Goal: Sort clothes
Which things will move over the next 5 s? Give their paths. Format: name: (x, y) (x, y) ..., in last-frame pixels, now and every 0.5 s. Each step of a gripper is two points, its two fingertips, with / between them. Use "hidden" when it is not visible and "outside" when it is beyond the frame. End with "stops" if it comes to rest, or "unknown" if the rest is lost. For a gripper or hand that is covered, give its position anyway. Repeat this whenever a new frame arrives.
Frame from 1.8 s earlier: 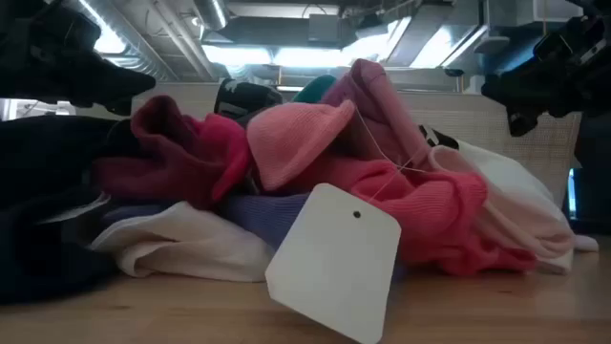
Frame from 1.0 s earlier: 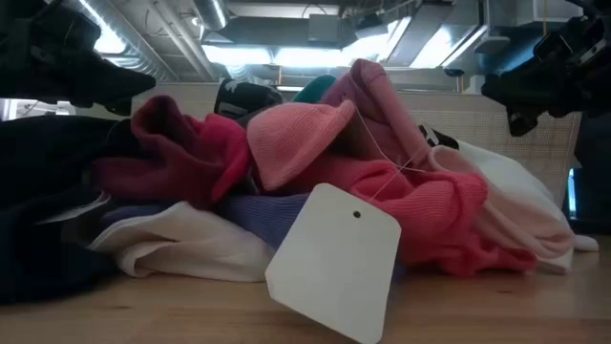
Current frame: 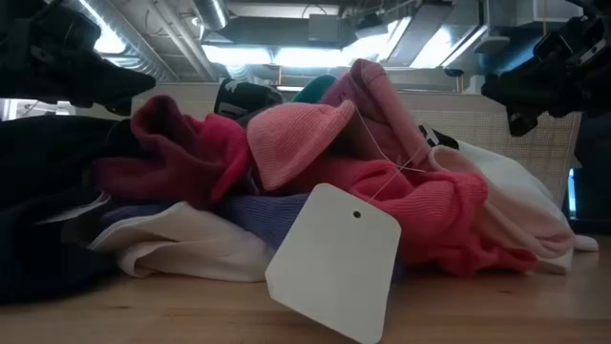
robot's left gripper: (155, 83)/(154, 83) (155, 83)/(154, 83) (155, 83)/(154, 83) (155, 58)/(155, 58) (143, 5)/(143, 5) outside outside outside stops
robot's right gripper: (467, 85)/(466, 86) (467, 85)/(466, 86) (465, 83)/(465, 83) (467, 62)/(466, 62) (469, 36)/(469, 37) outside (453, 41)/(453, 42) (457, 94)/(452, 109) (464, 156)/(453, 162) (453, 160)/(453, 160) (440, 94)/(440, 94)

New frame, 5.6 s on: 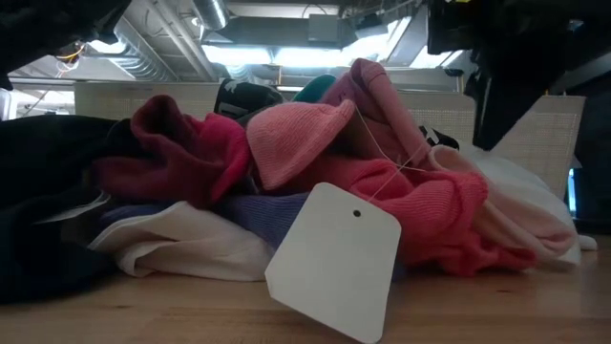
long white sock: (519, 200) (517, 195) (516, 191) (480, 130) (431, 66) (430, 33) hidden hidden hidden hidden hidden
robot's right gripper: (459, 140)/(455, 145) (440, 141)/(437, 144) (434, 125)/(434, 125) (422, 38)/(422, 38) outside outside (406, 42)/(407, 42) (400, 81)/(407, 79) (378, 16)/(383, 34) (343, 25)/(339, 45) (302, 89)/(295, 102)

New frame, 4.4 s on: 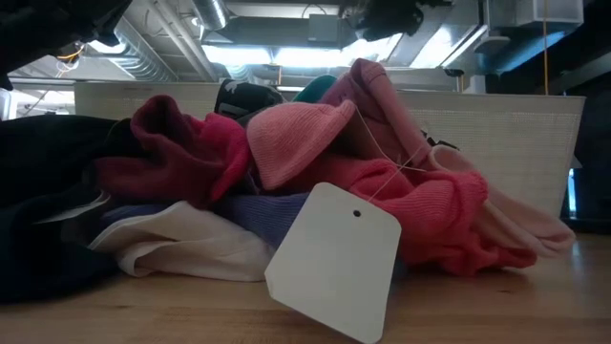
white sock: hidden hidden hidden hidden (347, 47) (385, 51) (422, 55) hidden hidden hidden hidden
robot's right gripper: (355, 14)/(351, 35) (303, 76)/(297, 92) (294, 116)/(291, 119) (310, 62)/(310, 62) outside outside (428, 7)/(429, 7) (413, 64)/(416, 62) (395, 54)/(406, 52) (343, 19)/(345, 31) (318, 135)/(326, 128)

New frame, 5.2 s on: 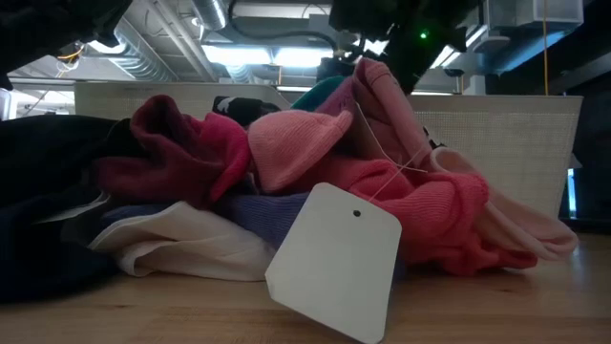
coral ribbed sock: (415, 212) (417, 214) (477, 218) (485, 217) (493, 216) (500, 217) stops
pink garment with tag: (385, 119) (389, 121) (468, 81) (485, 78) (502, 75) (512, 76) stops
pink and purple sock: (300, 142) (298, 145) (310, 115) (331, 112) (351, 110) (361, 114) stops
maroon and magenta sock: (177, 156) (177, 156) (199, 153) (223, 155) (248, 156) (260, 158) stops
cream garment: (186, 244) (186, 244) (186, 242) (210, 239) (234, 237) (248, 236) stops
dark navy garment: (52, 210) (52, 210) (76, 210) (112, 209) (148, 208) (165, 208) stops
robot's right gripper: (319, 158)/(326, 148) (355, 195)/(357, 187) (476, 199)/(456, 195) (301, 115)/(308, 106) (451, 203)/(434, 193) (440, 114)/(426, 104) (444, 161)/(436, 143) (427, 186)/(425, 173) (420, 187)/(419, 184) (417, 149)/(417, 149) (396, 66)/(396, 66)

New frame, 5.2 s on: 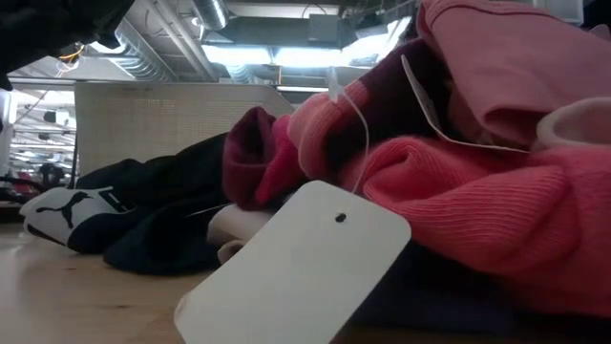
robot's right gripper: (392, 32)/(392, 32) outside (406, 35)/(407, 35) (399, 54)/(405, 52) (343, 17)/(350, 29) (274, 22)/(280, 34) (209, 64)/(220, 72) (155, 108)/(173, 110) (107, 150)/(130, 148) (137, 218)/(156, 212) (148, 217)/(149, 217)

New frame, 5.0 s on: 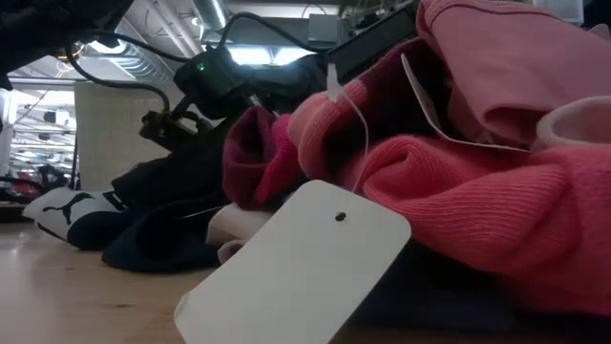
white sock: hidden (132, 174) (181, 94) (274, 64) (348, 40) hidden hidden hidden hidden hidden hidden
robot's right gripper: (148, 217)/(149, 217) (163, 144)/(164, 143) (189, 60)/(190, 60) (266, 4)/(266, 4) outside outside (428, 49)/(429, 48) (417, 104)/(418, 103) (410, 110)/(416, 109) (408, 79)/(419, 79) (426, 26)/(431, 37)

